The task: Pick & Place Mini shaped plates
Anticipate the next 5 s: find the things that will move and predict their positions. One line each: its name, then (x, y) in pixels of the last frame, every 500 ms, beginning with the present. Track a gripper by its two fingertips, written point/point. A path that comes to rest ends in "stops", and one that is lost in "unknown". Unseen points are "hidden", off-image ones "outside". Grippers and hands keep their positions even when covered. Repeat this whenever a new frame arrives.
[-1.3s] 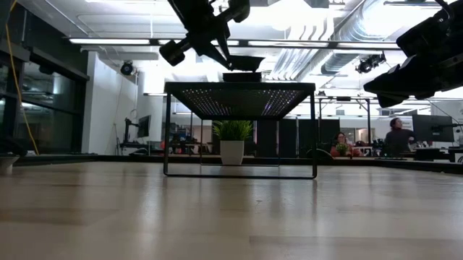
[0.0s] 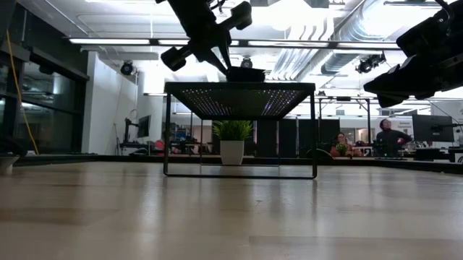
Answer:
robot's left gripper: (230, 75)/(229, 76) (234, 73)/(225, 78) (234, 73)/(225, 79) (229, 77)/(219, 82) (231, 71)/(221, 77) (233, 69)/(224, 75) (243, 64)/(235, 70) (245, 66)/(236, 72) (247, 73)/(238, 79) (250, 69)/(242, 75) (244, 54)/(236, 60)

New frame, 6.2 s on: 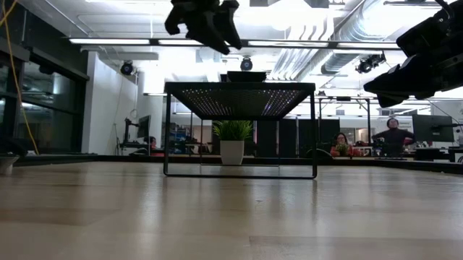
robot's left gripper: (237, 50)/(226, 55) (236, 59)/(228, 60) (237, 71)/(231, 71) (236, 73)/(231, 73) (233, 75)/(229, 75) (234, 76)/(230, 76) (233, 76)/(229, 76) (233, 76)/(230, 76) (232, 77)/(229, 77) (229, 78)/(227, 78) (228, 78)/(228, 78)

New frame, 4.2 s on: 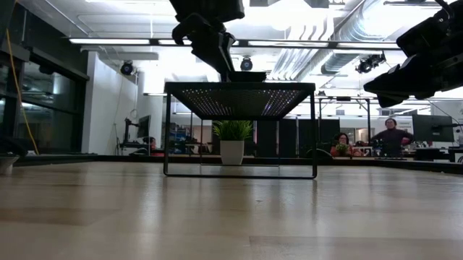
black square mini plate: (245, 78) (245, 78) (245, 77) (246, 70) (247, 63) (252, 52) (250, 35) (240, 32) (238, 45) (242, 62) (242, 66)
robot's left gripper: (232, 77)/(228, 77) (229, 78)/(227, 79) (228, 78)/(228, 78) (232, 67)/(232, 67) (231, 59)/(231, 59) (231, 44)/(231, 44) (228, 38)/(228, 38) (220, 35)/(220, 35) (220, 49)/(220, 49) (225, 65)/(225, 65) (225, 69)/(225, 69)

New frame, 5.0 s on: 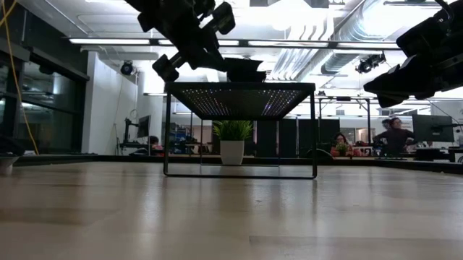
black square mini plate: (242, 66) (246, 62) (248, 72) (250, 77) stops
oval mini plate: (2, 165) (2, 165) (2, 165) (2, 165) (2, 165) (2, 165) (2, 165) (2, 165) (2, 165) (2, 165) (14, 152)
robot's left gripper: (225, 69)/(225, 69) (229, 64)/(229, 64) (232, 77)/(232, 77) (232, 77)/(232, 78) (237, 68)/(229, 75) (225, 74)/(216, 80) (162, 56)/(152, 55) (69, 97)/(54, 94) (10, 110)/outside outside outside

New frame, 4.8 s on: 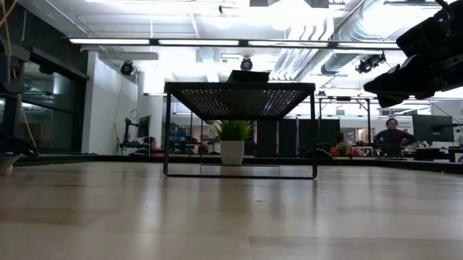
oval mini plate: (2, 165) (31, 132) (60, 99) (88, 66) (155, 48) (198, 49) (233, 59) (241, 63) (250, 58) (233, 70) (231, 74)
robot's left gripper: outside outside outside (54, 54)/(54, 54) (144, 41)/(144, 41) (215, 31)/(215, 31) (234, 48)/(234, 48) (242, 57)/(242, 57) (248, 47)/(248, 47) (211, 75)/(211, 75) (211, 75)/(211, 75)

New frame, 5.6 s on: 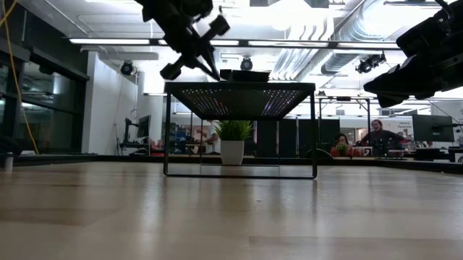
robot's left gripper: (217, 80)/(217, 80) (217, 84)/(217, 84) (216, 88)/(216, 88) (219, 86)/(218, 87) (220, 86)/(219, 86) (224, 82)/(217, 88) (227, 80)/(217, 88) (225, 83)/(215, 90) (210, 74)/(198, 78) (151, 76)/(137, 78) (138, 92)/(124, 96)

